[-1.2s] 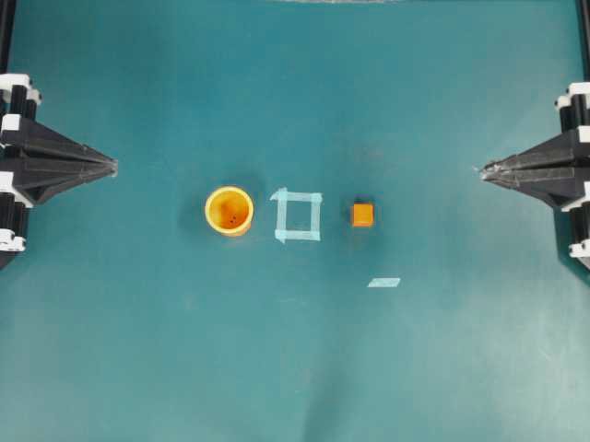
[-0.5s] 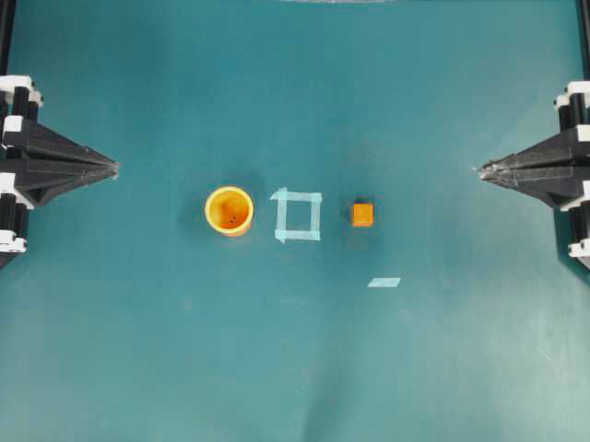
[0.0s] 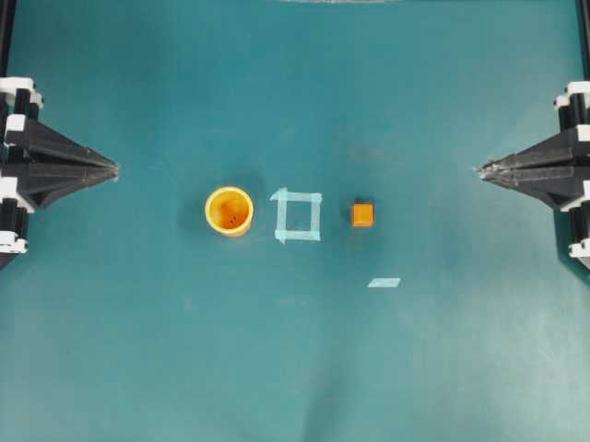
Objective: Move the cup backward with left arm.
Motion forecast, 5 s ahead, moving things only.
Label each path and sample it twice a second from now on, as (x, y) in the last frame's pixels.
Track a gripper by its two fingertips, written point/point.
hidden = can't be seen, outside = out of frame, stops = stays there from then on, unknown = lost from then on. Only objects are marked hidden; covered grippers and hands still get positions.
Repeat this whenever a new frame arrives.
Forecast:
orange cup: (229, 211) (229, 211) (229, 211) (229, 211) (230, 211) (231, 211) (233, 212) (237, 211) (241, 209) (245, 179) (246, 121)
robot's left gripper: (117, 158)/(115, 179) (131, 145)/(125, 207) (172, 164)/(168, 233) (191, 177)/(188, 241) (203, 189)/(201, 248) (228, 180)/(229, 237) (242, 185)/(242, 242) (251, 196)/(250, 241) (253, 196)/(252, 240) (262, 162)/(266, 207) (255, 99)/(267, 140)

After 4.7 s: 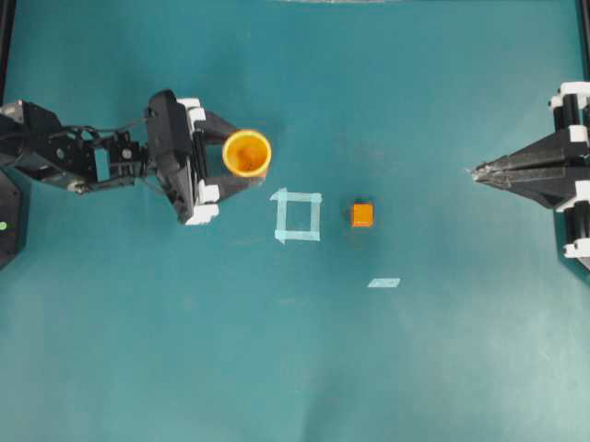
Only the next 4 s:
orange cup: (247, 154) (245, 92) (242, 53) (239, 32) (238, 26) stops
robot's left gripper: (258, 133)/(265, 176) (253, 72)/(268, 112) (246, 32)/(266, 68) (243, 12)/(265, 46) (241, 7)/(264, 40) stops

